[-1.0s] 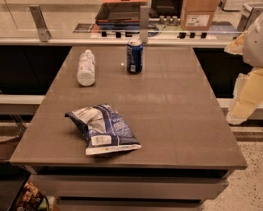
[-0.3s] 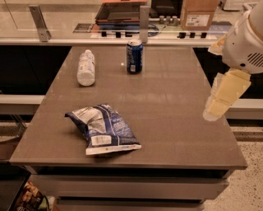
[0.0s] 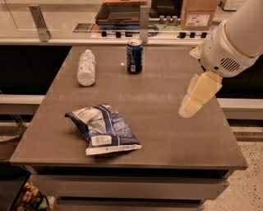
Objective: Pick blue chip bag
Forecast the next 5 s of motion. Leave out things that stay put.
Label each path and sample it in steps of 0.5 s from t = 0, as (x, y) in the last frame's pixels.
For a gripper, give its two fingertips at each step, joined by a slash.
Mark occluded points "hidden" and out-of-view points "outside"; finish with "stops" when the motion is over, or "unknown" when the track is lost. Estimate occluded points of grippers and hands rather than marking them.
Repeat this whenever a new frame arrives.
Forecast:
blue chip bag: (104, 129) (104, 129) (104, 129) (104, 129) (104, 129) (104, 129) (104, 129) (105, 128) (106, 127) stops
robot gripper with yellow fingers: (184, 114)/(191, 53) (153, 114)/(162, 61) (130, 120)/(138, 71) (118, 133)/(125, 82) (108, 143)/(115, 89) (96, 150)/(110, 94) (84, 153)/(104, 99) (79, 152)/(102, 102) (84, 150)/(106, 103) (89, 143)/(104, 108) (92, 137)/(101, 116)

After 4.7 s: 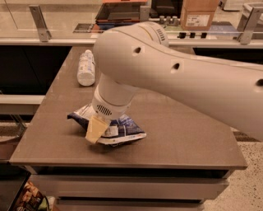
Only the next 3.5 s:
blue chip bag: (108, 125) (106, 127) (109, 125) (114, 120) (119, 115) (129, 103) (138, 91) (137, 83)
robot gripper with yellow fingers: (90, 141)/(103, 110) (92, 136)/(100, 118) (97, 131)/(103, 118) (104, 126)/(110, 113) (111, 121)/(116, 108) (121, 109)/(126, 96) (132, 96)/(135, 83) (130, 89)/(134, 75)

